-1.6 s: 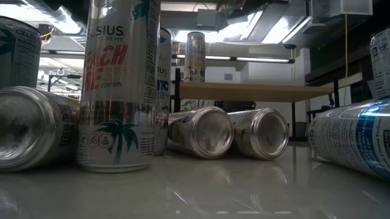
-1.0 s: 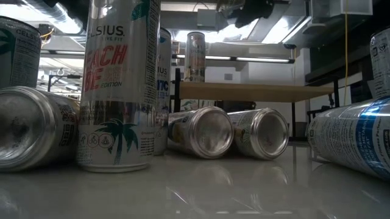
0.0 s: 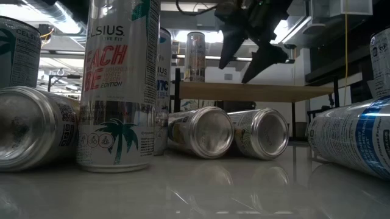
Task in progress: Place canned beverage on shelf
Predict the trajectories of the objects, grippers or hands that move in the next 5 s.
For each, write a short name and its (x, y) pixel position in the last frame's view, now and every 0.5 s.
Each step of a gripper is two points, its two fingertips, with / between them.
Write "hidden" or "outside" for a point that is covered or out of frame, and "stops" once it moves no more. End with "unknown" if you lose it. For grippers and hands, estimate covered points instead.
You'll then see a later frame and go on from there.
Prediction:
Tropical Vibe can with pineapple picture: (199, 132) (199, 132) (200, 132) (199, 132) (199, 132) (199, 132) (200, 132) (202, 132) (203, 132) (207, 132) (208, 133)
white can with green and yellow print: (257, 133) (257, 133) (257, 133) (257, 133) (257, 133) (257, 133) (258, 133) (267, 134) (270, 134) (271, 134) (274, 134)
robot's left gripper: (139, 69)/(152, 46) (156, 97)/(172, 80) (163, 113)/(181, 98) (166, 124)/(185, 112) (169, 132)/(188, 121) (174, 129)/(191, 119) (174, 138)/(191, 130) (176, 139)/(190, 132) (177, 139)/(189, 132) (178, 140)/(189, 132) (183, 137)/(192, 128)
robot's right gripper: (220, 69)/(242, 83) (208, 52)/(229, 70) (196, 21)/(215, 45) (196, 18)/(214, 42) (197, 19)/(214, 42) (197, 19)/(214, 42) (199, 22)/(216, 44) (209, 31)/(226, 50) (217, 37)/(233, 54) (230, 41)/(239, 57) (240, 46)/(246, 60)

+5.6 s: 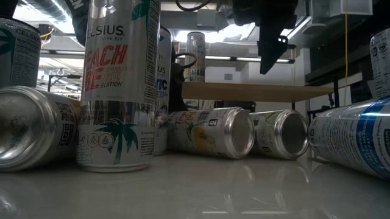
white Celsius can with peach-red lettering: hidden hidden hidden hidden hidden hidden hidden hidden hidden (200, 102) (201, 91)
white can with green and yellow print: (274, 134) (274, 134) (278, 134) (282, 134) (282, 134) (282, 134) (282, 134) (286, 135) stops
white can with blue band: (362, 137) (362, 137) (369, 137) (375, 137) (376, 137) (377, 137) (377, 137) (385, 137) stops
robot's left gripper: (182, 138)/(192, 128) (182, 138)/(192, 128) (182, 137)/(192, 129) (181, 138)/(191, 130) (180, 139)/(190, 130) (180, 139)/(190, 130) (180, 139)/(190, 130) (179, 140)/(189, 131) (178, 140)/(187, 132) (181, 138)/(190, 131) (188, 132)/(191, 130)
robot's right gripper: (260, 58)/(262, 75) (265, 87)/(270, 105) (263, 100)/(267, 118) (254, 94)/(260, 111) (248, 88)/(254, 107) (241, 101)/(249, 120) (238, 101)/(246, 121) (238, 91)/(244, 117) (227, 71)/(233, 100) (208, 33)/(211, 66) (208, 13)/(209, 54)

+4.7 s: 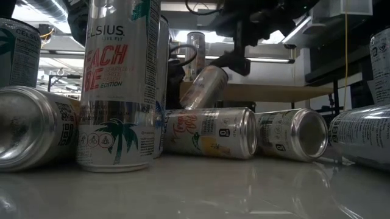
white Celsius can with peach-red lettering: (200, 97) (202, 88) (203, 78) (206, 64) (211, 49) (211, 45) (211, 37) stops
robot's left gripper: (184, 136)/(191, 130) (193, 127)/(195, 126) (198, 121)/(200, 119) (208, 107)/(211, 103) (218, 86)/(223, 80) (218, 81)/(225, 73) (216, 73)/(228, 64) (215, 69)/(227, 61) stops
robot's right gripper: (209, 24)/(210, 61) (209, 9)/(209, 51) outside/(206, 37) outside/(198, 20) outside outside outside/(225, 9) (237, 1)/(241, 22) (217, 9)/(222, 30) (205, 6)/(211, 27) (192, 8)/(202, 24)

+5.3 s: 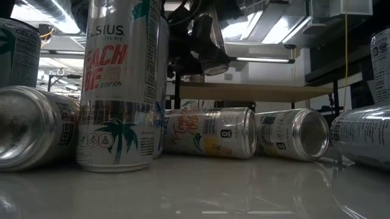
white Celsius can with peach-red lettering: (210, 34) (211, 33) (217, 19) (218, 12) (212, 20) (208, 36) (203, 46) (200, 51) stops
robot's left gripper: (214, 70)/(227, 62) (218, 68)/(231, 58) (224, 67)/(235, 54) (206, 59)/(215, 47) (174, 23)/(177, 10) (164, 13)/outside stops
robot's right gripper: (191, 14)/(200, 27) (194, 9)/(201, 22) outside/(208, 11) outside/(208, 3) outside/(204, 4) (197, 8)/(197, 20) (195, 23)/(196, 34) (194, 30)/(196, 39) (192, 31)/(195, 41) (193, 34)/(197, 46) (192, 34)/(197, 45)

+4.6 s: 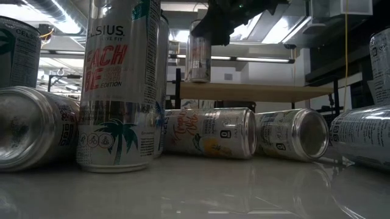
robot's right gripper: (193, 35)/(197, 46) (192, 34)/(197, 45) (193, 33)/(197, 44) (192, 16)/(196, 28) outside (203, 1)/(200, 21) (203, 40)/(204, 52) (200, 41)/(202, 52) (199, 40)/(201, 51) outside/(203, 16) outside

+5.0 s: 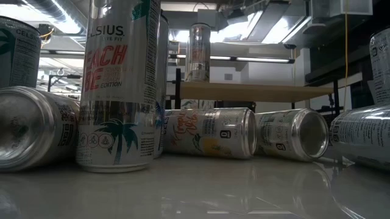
white and blue Celsius can: (389, 92) (389, 92) (389, 92) (389, 92) (389, 92) (389, 92) (389, 92) (369, 64) (293, 31) (259, 39) (254, 48)
robot's right gripper: outside outside outside outside/(377, 16) outside outside outside outside/(380, 39) outside/(291, 15) (265, 21)/(265, 31) (262, 44)/(260, 50)

